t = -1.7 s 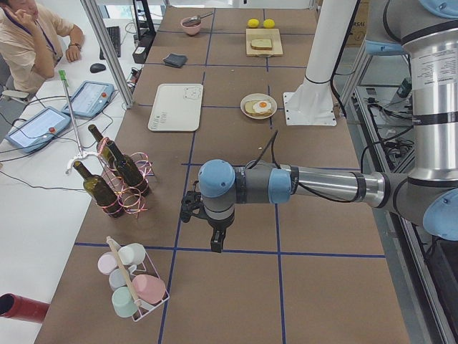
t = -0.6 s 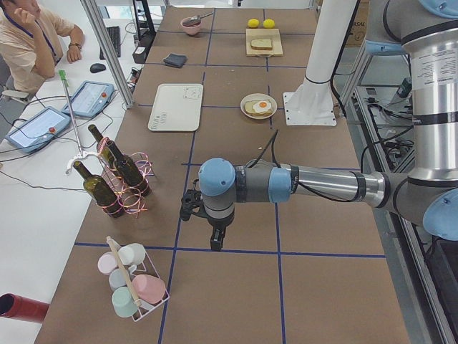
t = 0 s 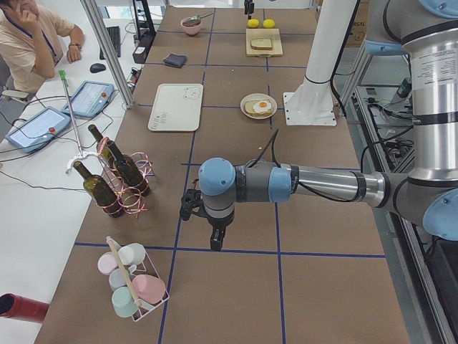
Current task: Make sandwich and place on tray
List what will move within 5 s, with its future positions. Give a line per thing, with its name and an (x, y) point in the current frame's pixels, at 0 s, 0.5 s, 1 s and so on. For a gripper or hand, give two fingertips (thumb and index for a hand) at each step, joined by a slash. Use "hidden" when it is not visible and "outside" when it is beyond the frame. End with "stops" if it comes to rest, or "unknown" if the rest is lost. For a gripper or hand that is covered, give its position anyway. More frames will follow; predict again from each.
top bread slice: (261, 44) (261, 44) (261, 44) (262, 44) (262, 44) (263, 45) (263, 45) (259, 63) (256, 80) (254, 92) (256, 97)
right gripper: (249, 19)/(249, 17) (253, 28)/(253, 26) (257, 38)/(257, 35) (258, 40)/(259, 37) (259, 40)/(260, 37) (260, 39)/(261, 37) (260, 37)/(261, 35) (256, 54)/(257, 52) (252, 71)/(253, 69) (251, 83)/(251, 81) (253, 89)/(254, 86)
hand on the left: (14, 21)/(6, 9) (14, 20)/(11, 9) (14, 20)/(16, 8) (14, 21)/(15, 9) (14, 22)/(11, 12) (15, 22)/(10, 13) (15, 22)/(11, 13) (15, 23)/(12, 13) stops

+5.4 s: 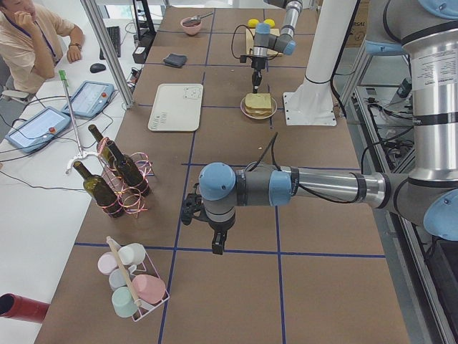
top bread slice: (258, 102) (258, 102) (258, 102) (258, 102) (258, 102) (258, 102) (258, 102) (258, 102) (258, 102) (249, 100) (228, 95)
round white plate: (258, 106) (258, 106) (258, 106) (258, 106) (258, 106) (258, 106) (258, 106) (258, 106) (258, 106) (250, 104) (229, 99)
bread slice with fried egg: (258, 107) (258, 107) (258, 107) (258, 107) (258, 107) (258, 107) (258, 107) (258, 107) (258, 107) (250, 105) (229, 100)
left gripper: (217, 254)/(219, 250) (213, 246)/(215, 242) (202, 232)/(205, 228) (173, 202)/(177, 198) (193, 169)/(196, 166) (217, 146)/(219, 143) (235, 135)/(236, 132) (253, 125)/(254, 121) (258, 123)/(259, 120) (252, 121)/(252, 118) (232, 116)/(233, 113)
right gripper: (255, 94)/(255, 91) (246, 88)/(246, 85) (235, 76)/(236, 73) (220, 50)/(222, 47) (229, 28)/(230, 25) (235, 16)/(237, 14) outside outside outside outside outside

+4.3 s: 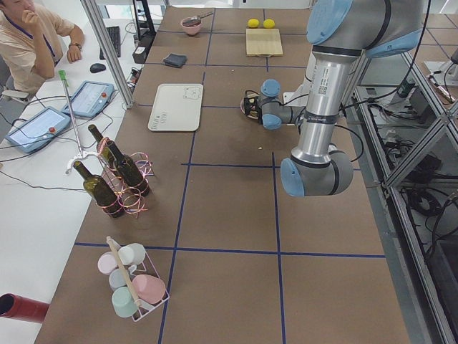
top bread slice: (258, 102) (237, 97) (216, 92) (194, 89) (171, 95) (170, 96) stops
round white plate: (258, 106) (238, 101) (217, 96) (196, 93) (175, 98) (174, 100) stops
bread slice with fried egg: (258, 107) (238, 102) (217, 97) (196, 94) (174, 100) (174, 102) stops
left gripper: (260, 123)/(260, 120) (240, 118)/(241, 115) (221, 113)/(221, 110) (201, 109)/(201, 106) (177, 113)/(178, 110) (176, 113)/(177, 110) (174, 113)/(176, 110) (180, 144)/(182, 140) (188, 186)/(191, 182) (196, 228)/(200, 224) (205, 242)/(209, 238)
hand on the left: (23, 21)/(24, 11) (23, 21)/(23, 11) (22, 21)/(23, 11) (22, 21)/(22, 11) (21, 21)/(21, 11) (20, 24)/(15, 13) (18, 27)/(10, 15) (18, 27)/(9, 15) (18, 26)/(9, 15) (18, 26)/(9, 14) (30, 39)/(24, 33)

